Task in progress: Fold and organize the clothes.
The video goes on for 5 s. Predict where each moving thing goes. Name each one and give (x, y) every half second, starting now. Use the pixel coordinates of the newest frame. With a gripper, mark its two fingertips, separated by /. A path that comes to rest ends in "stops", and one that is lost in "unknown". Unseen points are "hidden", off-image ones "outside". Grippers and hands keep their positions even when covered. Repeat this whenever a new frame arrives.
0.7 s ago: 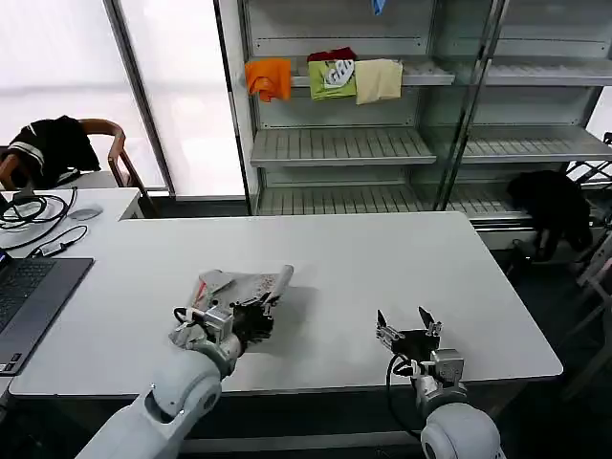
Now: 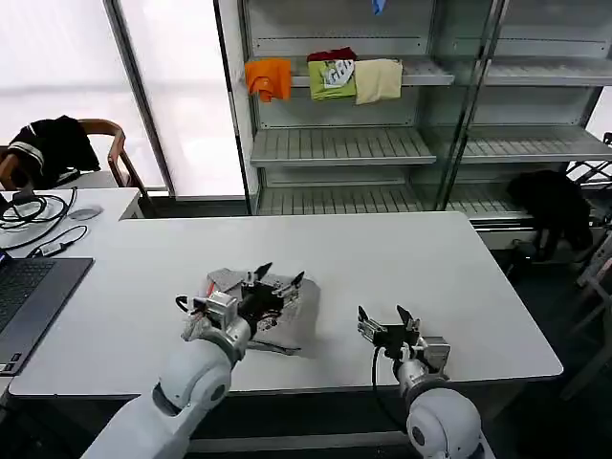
robot's left gripper: (281, 272)/(313, 282) (218, 263)/(253, 275) (174, 284)/(210, 296) (169, 310)/(204, 323) (176, 329)/(211, 343) (181, 336)/(214, 352) (182, 332)/(214, 347) (181, 323)/(212, 338) (176, 315)/(210, 329) (168, 311)/(203, 323) (162, 308)/(197, 320)
robot's right gripper: (371, 304)/(405, 301) (348, 296)/(378, 300) (321, 297)/(349, 303) (309, 300)/(328, 303) (312, 302)/(312, 302) (311, 300)/(311, 300) (313, 301)/(313, 301) (317, 303)/(317, 303) (311, 300)/(340, 304) (303, 304)/(332, 308) (308, 309)/(308, 309)

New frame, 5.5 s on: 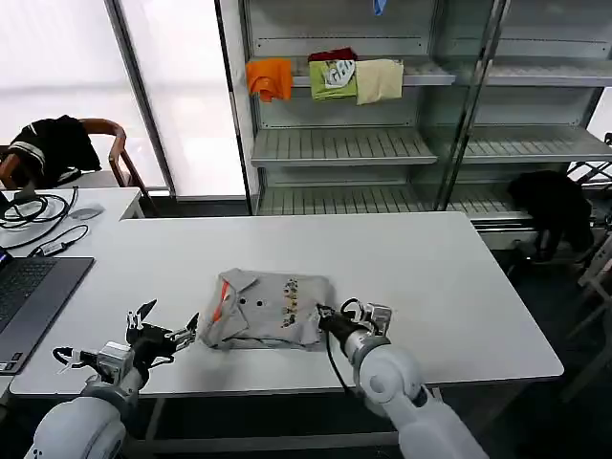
gray polo shirt with orange trim: (269, 311) (309, 299) (322, 299) stops
robot's left gripper: (160, 303)/(196, 315) (164, 301)/(200, 311) (171, 302)/(207, 311) (164, 284)/(202, 287) (168, 293)/(206, 293) (178, 301)/(215, 302) (180, 304)/(217, 305) (182, 308)/(219, 309) (183, 308)/(220, 309) (189, 304)/(226, 303) (198, 299)/(236, 299)
robot's right gripper: (316, 305)/(316, 305) (353, 283)/(353, 283) (364, 270)/(392, 269) (352, 275)/(383, 268) (333, 300)/(364, 291) (344, 311)/(375, 304) (345, 309)/(377, 304) (317, 302)/(349, 294) (309, 312)/(340, 303) (330, 292)/(362, 286) (383, 268)/(420, 265)

